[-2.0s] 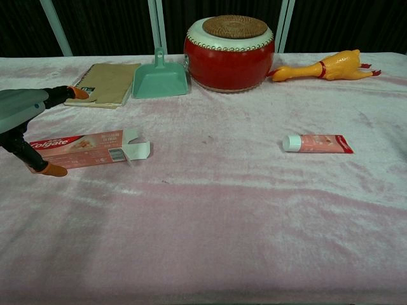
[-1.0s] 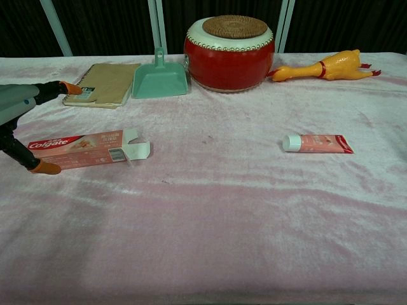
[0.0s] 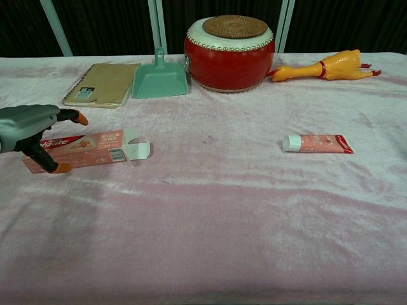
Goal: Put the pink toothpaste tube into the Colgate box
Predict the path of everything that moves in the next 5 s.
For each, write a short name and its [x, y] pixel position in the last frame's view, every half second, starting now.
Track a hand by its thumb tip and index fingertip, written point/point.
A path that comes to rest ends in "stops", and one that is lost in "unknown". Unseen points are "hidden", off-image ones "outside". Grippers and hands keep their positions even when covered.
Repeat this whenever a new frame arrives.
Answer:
pink Colgate box: [81, 150] [80, 154] [93, 106] [100, 47] [92, 37] [90, 36] [89, 36] [87, 37] [101, 43] [140, 56] [171, 60]
pink toothpaste tube: [317, 144] [317, 144] [317, 144] [317, 144] [317, 144] [317, 144] [315, 144] [312, 145] [322, 114] [351, 35] hidden
left robot hand: [71, 168]/[87, 124] [78, 165]/[89, 138] [89, 118]/[101, 88] [95, 58]/[106, 26] [88, 48]/[99, 17] [85, 48]/[97, 16] [84, 48]/[96, 16] [82, 49]/[94, 17] [96, 55]/[107, 24] [134, 69]/[140, 38] [164, 73]/[167, 43]
right robot hand: outside outside outside [399, 104]/[376, 60] [358, 141]/[339, 111] [342, 151]/[329, 129] [330, 152]/[320, 134] [324, 151]/[317, 136] [335, 117]/[330, 107] [368, 34]/[362, 30] outside

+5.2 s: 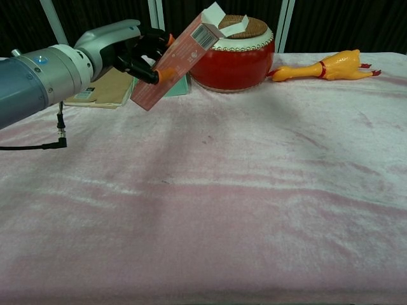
pink Colgate box: [181, 60] [194, 60] [208, 60] [224, 56] [227, 52] [226, 50] [225, 48] [225, 46] [225, 47] [229, 49] [235, 45]
left robot hand: [175, 72]/[176, 42] [188, 72]/[188, 42] [203, 73]/[203, 43] [219, 70]/[217, 39] [223, 66]/[220, 34] [222, 64]/[218, 32] [221, 62]/[217, 30] [221, 61]/[217, 28] [221, 63]/[217, 30] [224, 63]/[221, 31] [231, 59]/[227, 27]

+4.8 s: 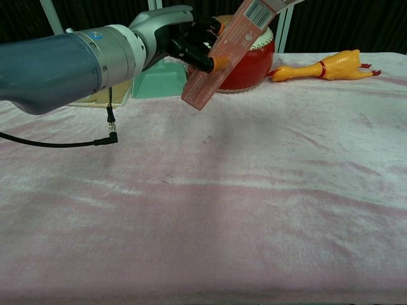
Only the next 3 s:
pink Colgate box: [233, 47] [238, 41] [224, 19] [203, 38] [179, 88] [193, 139] [193, 139]
left robot hand: [229, 61]/[225, 29] [235, 56]/[230, 23] [228, 31]/[218, 4] [201, 52]/[196, 18] [167, 99]/[169, 62] [126, 127]/[136, 72] [50, 109]/[64, 29]

